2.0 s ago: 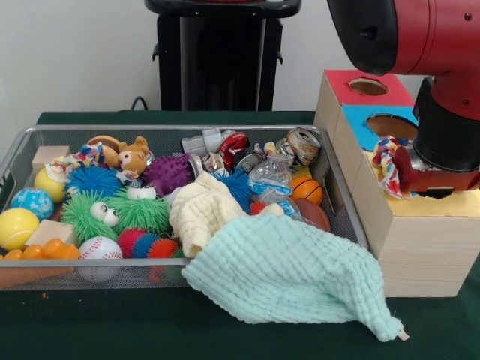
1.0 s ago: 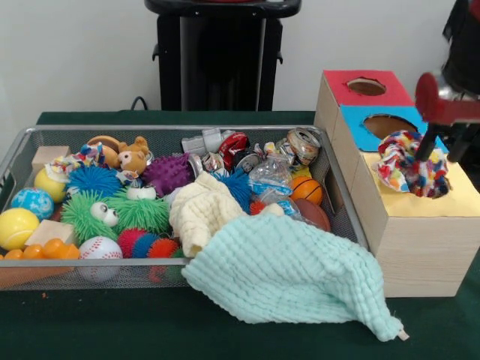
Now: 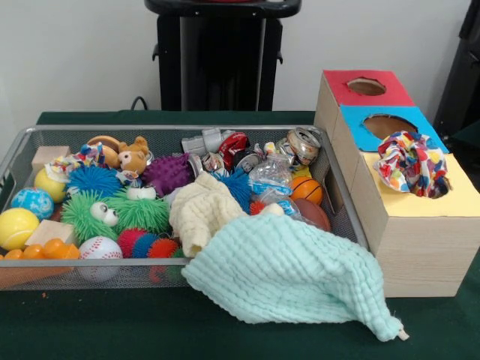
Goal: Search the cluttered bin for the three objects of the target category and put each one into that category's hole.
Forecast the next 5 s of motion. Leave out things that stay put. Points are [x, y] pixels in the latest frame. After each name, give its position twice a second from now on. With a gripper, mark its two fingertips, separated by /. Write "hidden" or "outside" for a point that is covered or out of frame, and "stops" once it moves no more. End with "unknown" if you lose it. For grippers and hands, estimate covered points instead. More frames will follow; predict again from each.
gripper: outside/[471, 43] [434, 82]/[393, 79] [320, 90]/[280, 84] [282, 87]/[245, 82] [298, 105]/[265, 102] [280, 108]/[250, 106] [262, 130]/[234, 128] [284, 162]/[259, 162] [293, 162]/[268, 163] [294, 158]/[268, 158] [300, 143]/[277, 144]

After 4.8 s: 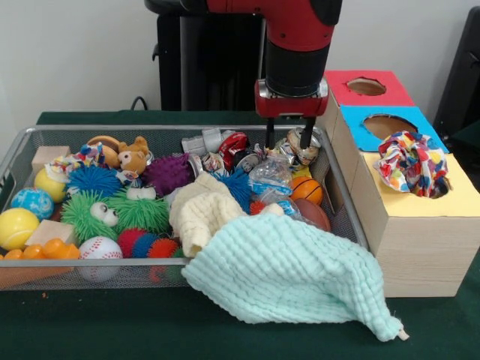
gripper: [297, 151]/[272, 151] [301, 128]/[279, 130] [281, 120]/[260, 122] [256, 124]/[234, 125] [265, 127]/[244, 129] [274, 136]/[254, 139] [276, 144]/[256, 147] [275, 142]/[255, 145] [266, 128]/[245, 130] [264, 126]/[243, 127] [264, 126]/[243, 127]

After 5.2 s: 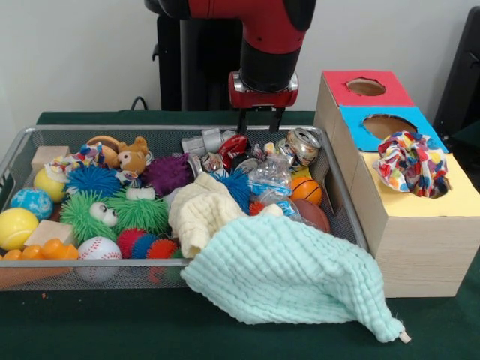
crumpled polka-dot paper: [269, 156] [269, 157] [269, 157] [269, 157] [269, 157] [271, 159] [273, 164] [273, 164] [269, 160] [259, 144] [278, 131]
crushed black can: [245, 164] [250, 169] [250, 169] [250, 169] [250, 166] [249, 166] [248, 166] [247, 166] [239, 160] [219, 141] [205, 137]
crushed red can: [233, 151] [234, 155] [234, 155] [235, 155] [233, 152] [233, 151] [233, 151] [234, 149] [227, 145] [202, 138] [184, 140]
gripper: [267, 133]/[244, 135] [272, 151]/[247, 152] [274, 161]/[249, 162] [276, 159]/[251, 160] [280, 145]/[256, 147] [285, 152]/[262, 154] [298, 174]/[275, 177] [298, 172]/[276, 175] [282, 171]/[282, 171] [277, 148]/[277, 148] [292, 109]/[292, 109]

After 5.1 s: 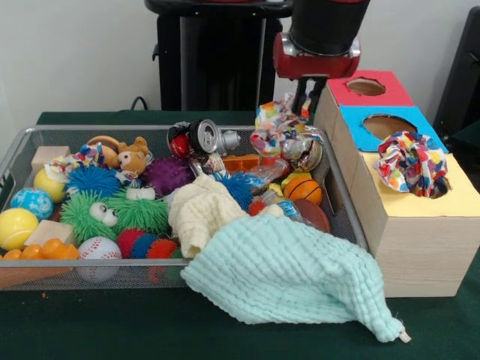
crumpled polka-dot paper: [413, 164] [413, 164] [412, 164] [411, 165] [410, 167] [405, 167] [398, 168] [392, 176] [393, 180] stops
crumpled polka-dot paper: [283, 129] [334, 146] [399, 135] [445, 131] [427, 148] [428, 144] [420, 146] [402, 153] [392, 170] [399, 184] [413, 182]
gripper: [313, 124]/[313, 124] [376, 129]/[376, 129] [457, 106]/[457, 106] [471, 119]/[471, 119] [437, 147]/[437, 147] [422, 154]/[422, 154] [412, 158]/[412, 158] [415, 144]/[415, 144] [413, 166]/[413, 166] [408, 208]/[408, 208] [419, 183]/[419, 183]

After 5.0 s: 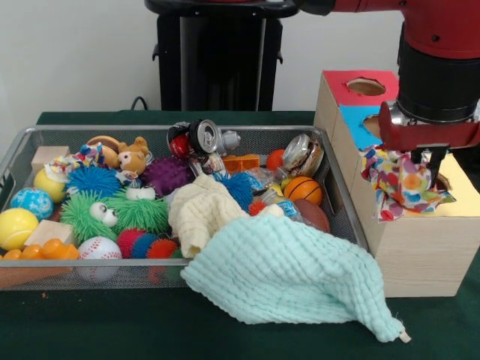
crumpled polka-dot paper: [391, 181] [392, 175] [395, 165] [395, 171] [394, 170] [393, 168] stops
crumpled polka-dot paper: [413, 182] [423, 164] [419, 178] [409, 191] [410, 189] [412, 185] [418, 181] stops
gripper: [414, 195]/[414, 195] [432, 162]/[432, 162] [428, 193]/[428, 193] [415, 227]/[415, 227] [415, 226]/[406, 227] [419, 216]/[400, 218] [434, 167]/[409, 169] [443, 146]/[410, 147] [374, 130]/[340, 129] [317, 119]/[317, 119] [324, 125]/[324, 125]

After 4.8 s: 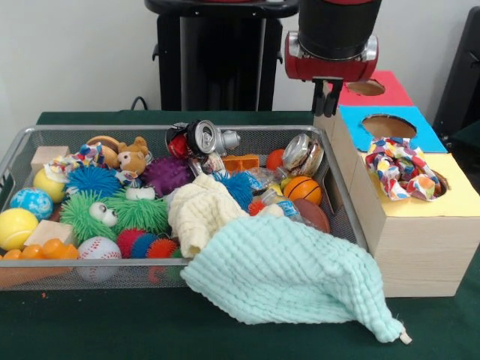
crumpled polka-dot paper: [395, 166] [395, 166] [401, 165] [404, 165] [413, 161] [407, 164] [396, 167] [395, 168] [395, 169] [396, 169] [402, 174]
crumpled polka-dot paper: [418, 181] [418, 181] [424, 180] [426, 180] [435, 178] [428, 179] [418, 181] [418, 181] [418, 182] [420, 182] [425, 182]
gripper: [319, 117]/[319, 117] [329, 144]/[329, 144] [342, 166]/[342, 166] [345, 168]/[345, 168] [352, 162]/[352, 162] [359, 149]/[359, 149] [372, 139]/[372, 139] [378, 143]/[378, 143] [372, 158]/[372, 158] [373, 159]/[373, 159] [381, 163]/[381, 163]

